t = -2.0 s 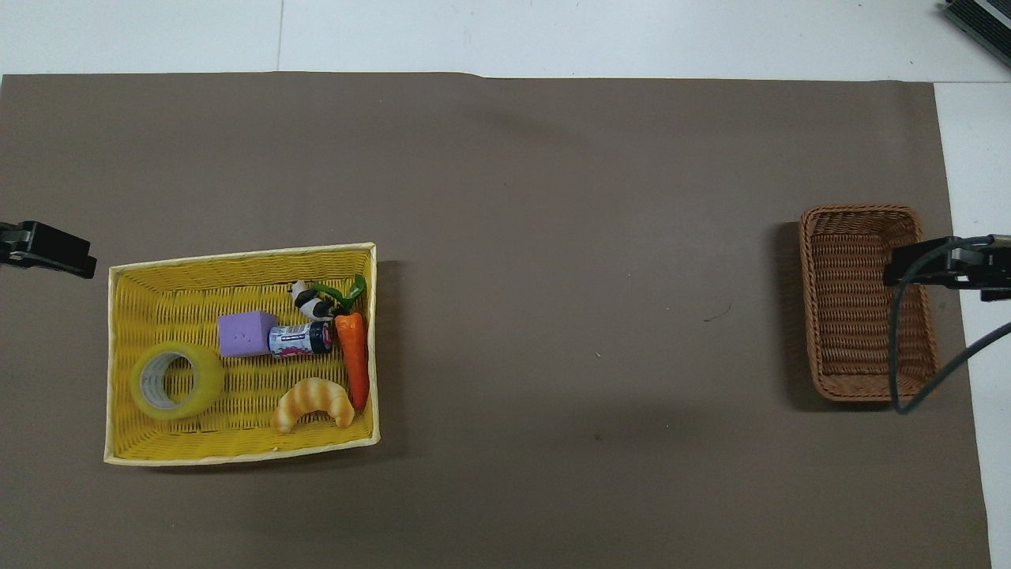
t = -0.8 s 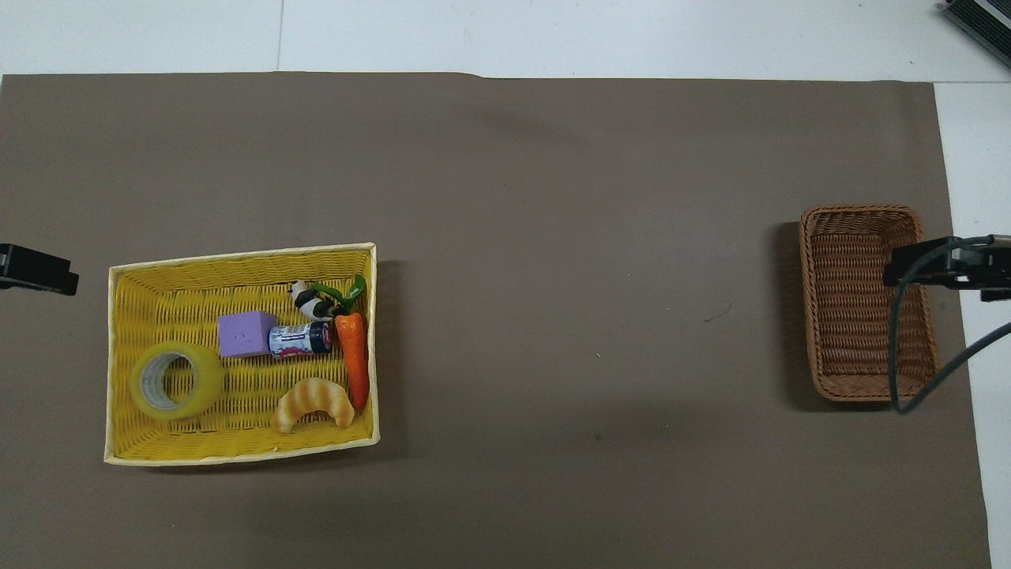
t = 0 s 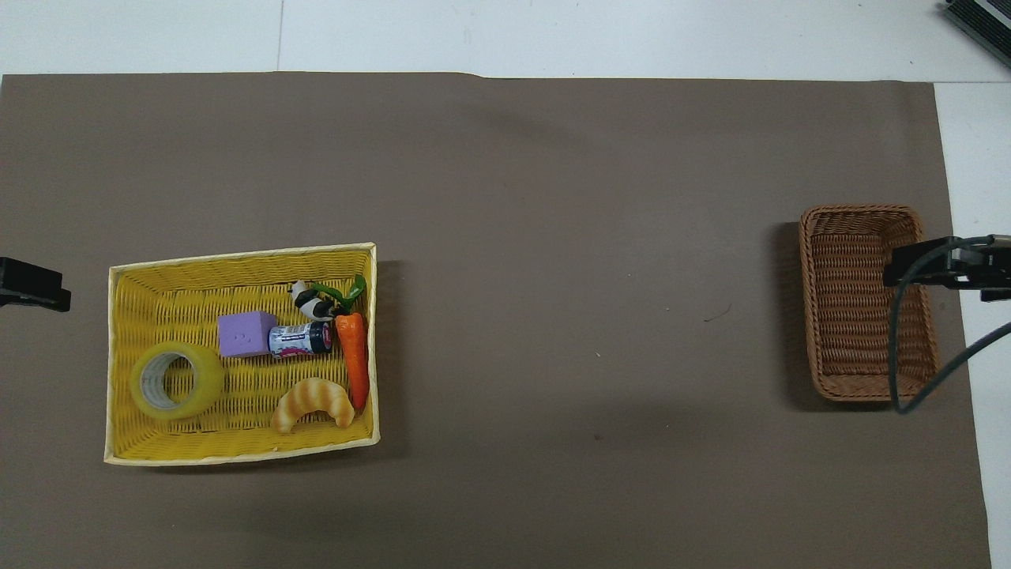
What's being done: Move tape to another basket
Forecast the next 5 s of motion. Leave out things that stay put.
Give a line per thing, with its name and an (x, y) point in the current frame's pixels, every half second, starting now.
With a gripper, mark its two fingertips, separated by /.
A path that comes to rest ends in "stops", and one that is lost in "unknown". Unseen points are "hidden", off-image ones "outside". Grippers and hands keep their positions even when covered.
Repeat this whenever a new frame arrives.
yellow tape roll: (177, 381) (177, 381) (177, 381) (177, 381) (177, 381) (177, 381) (183, 380) (180, 364) (149, 346) (129, 305) (198, 292)
robot's left gripper: (60, 300)/outside (45, 323)/outside (57, 335)/outside (91, 361)/(23, 407) (149, 380)/(97, 426) (175, 393)/(139, 428) (174, 397)/(161, 409) (177, 388)/(165, 398) (125, 364)/(108, 372) (86, 309)/(67, 314) (170, 294)/(151, 295)
robot's right gripper: (984, 288)/(893, 275) (984, 288)/(893, 275) (984, 288)/(893, 275) (984, 288)/(893, 275) (984, 288)/(893, 275) (984, 288)/(893, 275) (984, 288)/(893, 275) (984, 288)/(893, 275) (982, 288)/(891, 275) (875, 277)/(794, 278) (706, 294)/(636, 282)

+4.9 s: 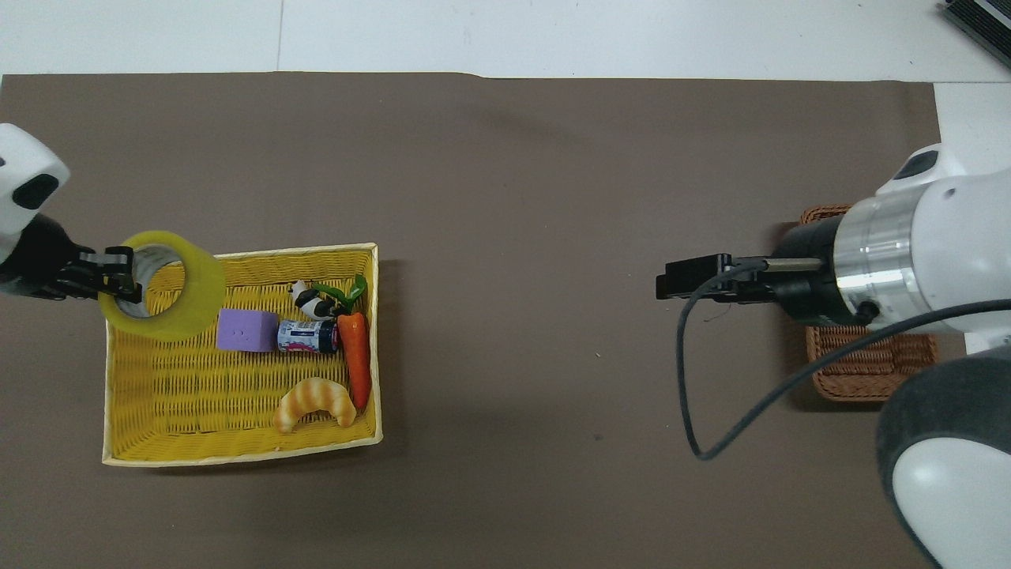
yellow tape roll: (163, 286) (300, 308) (396, 305) (478, 316) (507, 309) (527, 304) (589, 297) (647, 281) (805, 279) (887, 273) (888, 264)
robot's left gripper: (130, 292)/(111, 295) (274, 309)/(256, 309) (375, 309)/(358, 309) (452, 321)/(434, 321) (474, 312)/(456, 313) (495, 309)/(477, 311) (496, 287)/(426, 304) (356, 263)/(283, 293) (230, 263)/(147, 284) (59, 279)/outside (46, 277)/outside
robot's right gripper: (744, 291)/(670, 287) (621, 301)/(555, 280) (550, 307)/(491, 278) (543, 313)/(487, 287) (555, 310)/(501, 287) (554, 301)/(526, 287) (552, 289)/(552, 289) (602, 275)/(602, 275) (780, 271)/(780, 271) (859, 281)/(859, 281) (865, 268)/(865, 268)

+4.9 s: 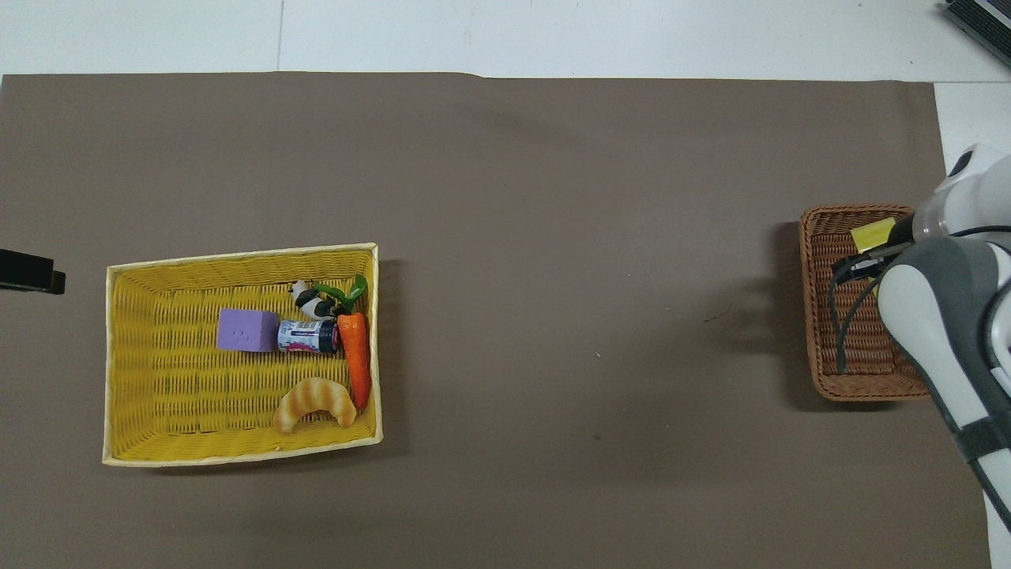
yellow tape roll: (889, 264) (882, 265) (873, 275) (855, 289) stops
robot's right gripper: (861, 270)/(861, 270) (857, 269)/(857, 269) (861, 278)/(850, 282) (877, 274)/(821, 290) (882, 248)/(818, 260) (854, 236)/(782, 235) (887, 256)/(803, 239) (989, 287)/(892, 262) (989, 314)/(897, 291) (993, 303)/(900, 291) (994, 290)/(902, 279)

